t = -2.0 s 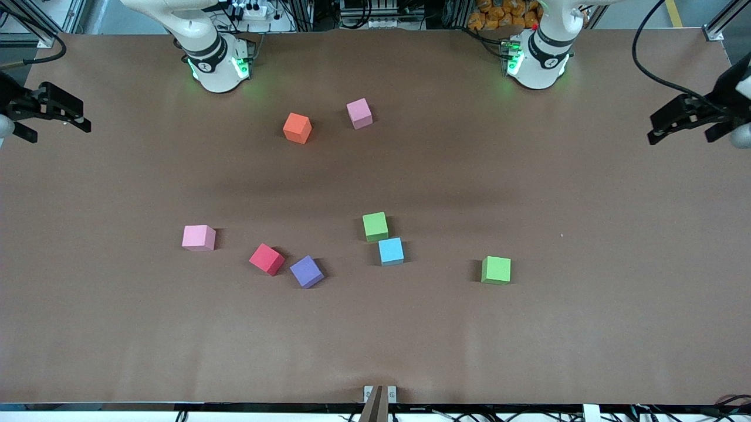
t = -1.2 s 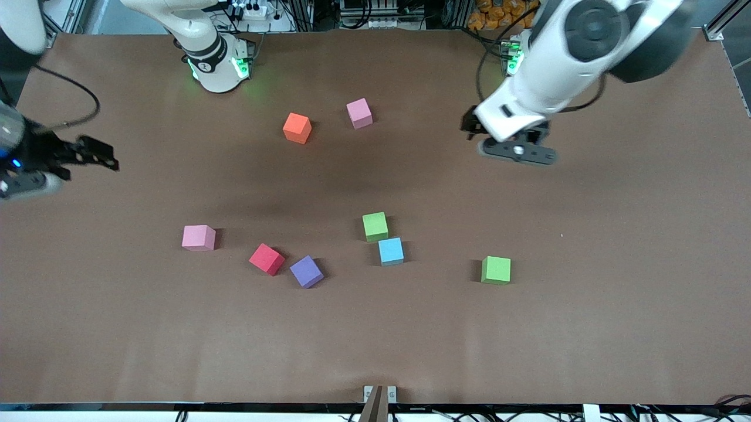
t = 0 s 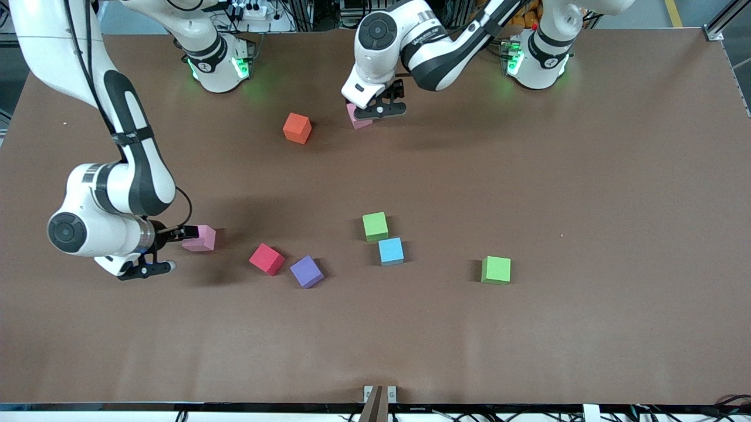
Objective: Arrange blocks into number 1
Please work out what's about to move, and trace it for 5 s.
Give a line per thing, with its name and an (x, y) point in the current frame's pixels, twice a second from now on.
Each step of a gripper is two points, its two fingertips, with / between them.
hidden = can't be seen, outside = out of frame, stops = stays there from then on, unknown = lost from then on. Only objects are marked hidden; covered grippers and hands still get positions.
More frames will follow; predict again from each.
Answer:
pink block: (198, 238) (198, 238) (198, 238) (194, 238) (189, 237) (183, 236) (177, 236) (177, 236) (177, 236) (178, 234) (204, 221)
robot's left gripper: (357, 104)/(388, 100) (349, 104)/(378, 101) (346, 112)/(374, 109) (345, 111)/(373, 106) (347, 114)/(373, 108) (350, 112)/(367, 109) (352, 102)/(369, 101) (353, 104)/(369, 104) (353, 112)/(369, 112) (348, 115)/(375, 115) (350, 137)/(380, 132)
robot's right gripper: (164, 240)/(195, 235) (178, 241)/(208, 236) (182, 239)/(211, 234) (191, 234)/(210, 232) (181, 230)/(199, 228) (175, 231)/(194, 227) (172, 230)/(191, 226) (172, 230)/(191, 226) (172, 230)/(191, 226) (170, 230)/(190, 226) (189, 218)/(210, 214)

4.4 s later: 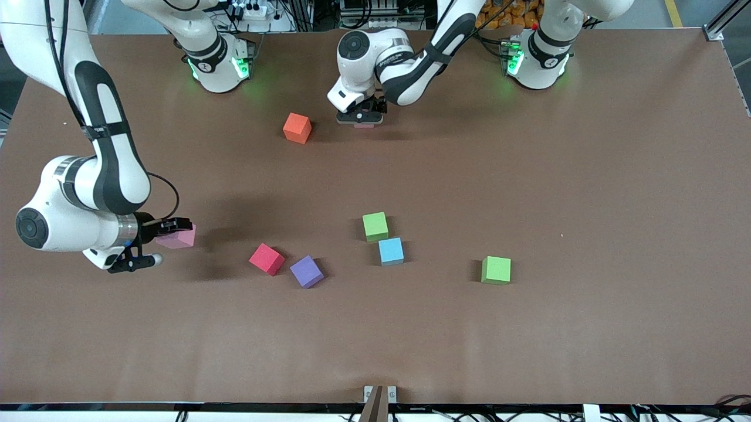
pink block: (177, 236) (187, 225) (277, 204) (335, 178) (359, 153) (362, 145) (363, 140) stops
robot's left gripper: (350, 115)/(375, 115) (344, 128)/(374, 125) (399, 185)/(430, 176) (468, 224)/(503, 225) (494, 244)/(528, 249) (487, 251)/(520, 254) (486, 254)/(518, 258) (483, 260)/(515, 263) (487, 263)/(519, 268) (489, 267)/(513, 270) (481, 265)/(500, 267)
robot's right gripper: (171, 230)/(190, 226) (178, 220)/(199, 216) (266, 196)/(289, 192) (320, 170)/(342, 167) (350, 146)/(370, 145) (351, 137)/(370, 135) (352, 133)/(371, 131) (353, 131)/(372, 130) (350, 127)/(378, 127) (334, 152)/(364, 152) (281, 203)/(313, 195)

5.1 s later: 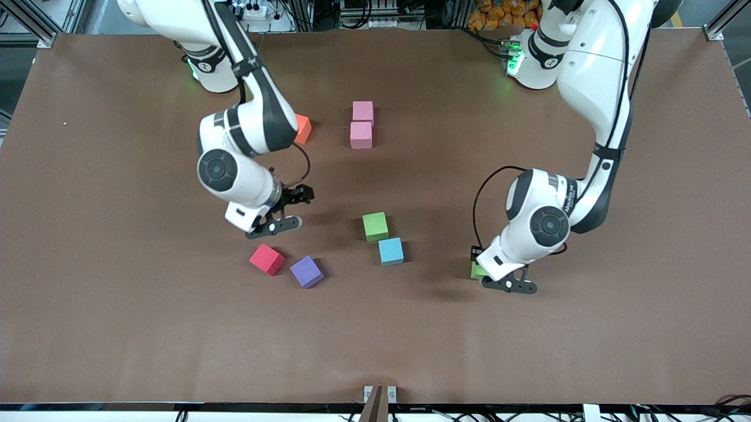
green block: (485, 267) hidden hidden hidden hidden (361, 157) stops
red block: (266, 259) (266, 259) (266, 259) (266, 259) (266, 259) (266, 259) (265, 259) (264, 258) (264, 258) (264, 258) (284, 249)
robot's left gripper: (478, 262)/(497, 265) (425, 220)/(444, 221) (379, 183)/(398, 183) (354, 165)/(372, 165) (354, 157)/(371, 157) (351, 153)/(368, 152) (348, 152)/(377, 150) (378, 187)/(410, 180) (437, 224)/(471, 220) (452, 240)/(486, 240) (438, 251)/(472, 254)
robot's right gripper: (277, 208)/(308, 200) (254, 245)/(283, 227) (249, 271)/(275, 248) (247, 277)/(272, 254) (250, 275)/(275, 253) (246, 278)/(271, 256) (252, 275)/(277, 252) (251, 276)/(274, 252) (250, 275)/(273, 250) (256, 270)/(274, 251) (280, 256)/(295, 243)

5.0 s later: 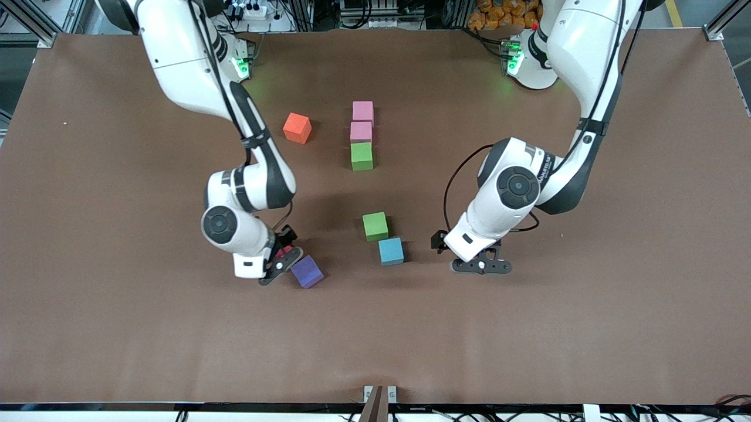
red block: (280, 251) (324, 224) (351, 191) (354, 184) (358, 178) stops
light blue block: (391, 251) (391, 251) (391, 251) (391, 251) (391, 251) (391, 251) (391, 251) (391, 251) (391, 251) (402, 251) (414, 252)
robot's left gripper: (439, 251)/(473, 253) (432, 249)/(466, 255) (420, 248)/(452, 252) (402, 248)/(435, 248) (393, 245)/(425, 242) (390, 243)/(422, 240) (382, 241)/(414, 238) (377, 247)/(408, 243) (374, 253)/(405, 249) (378, 253)/(399, 251) (390, 261)/(409, 259)
robot's right gripper: (276, 258)/(292, 245) (317, 226)/(333, 217) (342, 191)/(360, 186) (346, 186)/(364, 182) (352, 181)/(370, 178) (352, 179)/(371, 175) (347, 178)/(377, 175) (325, 193)/(355, 191) (255, 227)/(287, 222) (178, 235)/(212, 234) (151, 235)/(186, 233)

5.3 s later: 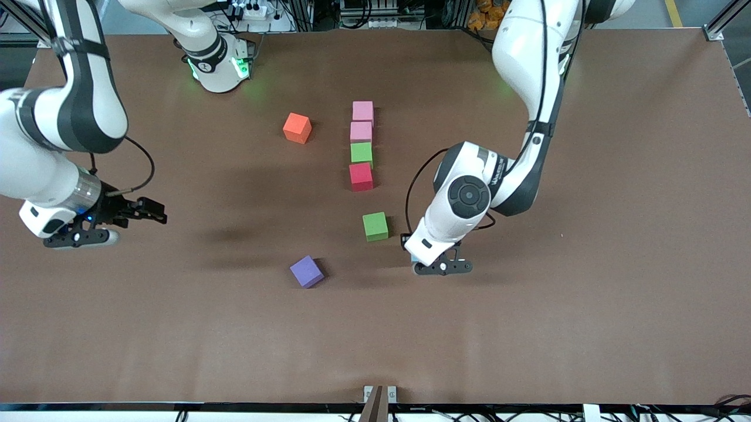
light blue block: (422, 252) hidden hidden hidden hidden hidden hidden hidden (363, 192) stops
robot's left gripper: (411, 250)/(430, 249) (388, 216)/(407, 215) (368, 198)/(387, 196) (354, 197)/(372, 194) (354, 199)/(371, 196) (351, 197)/(368, 194) (352, 195)/(369, 194) (348, 191)/(365, 190) (345, 191)/(369, 190) (339, 192)/(369, 190) (372, 208)/(408, 203)
robot's right gripper: (128, 224)/(164, 220) (99, 192)/(141, 186) (53, 166)/(103, 158) (37, 147)/(87, 139) (30, 148)/(81, 141) (29, 149)/(79, 142) (23, 149)/(73, 142) stops

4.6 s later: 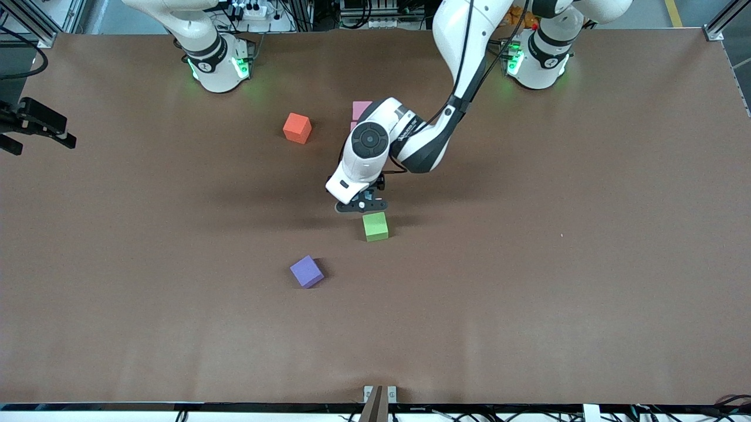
robot's left gripper: (337, 193)/(368, 191) (389, 211)/(426, 205) (496, 212)/(538, 205) (603, 181)/(650, 178) (659, 160)/(711, 154) (646, 152)/(698, 147) (656, 141)/(707, 135) (655, 138)/(708, 134) (654, 136)/(708, 134) stops

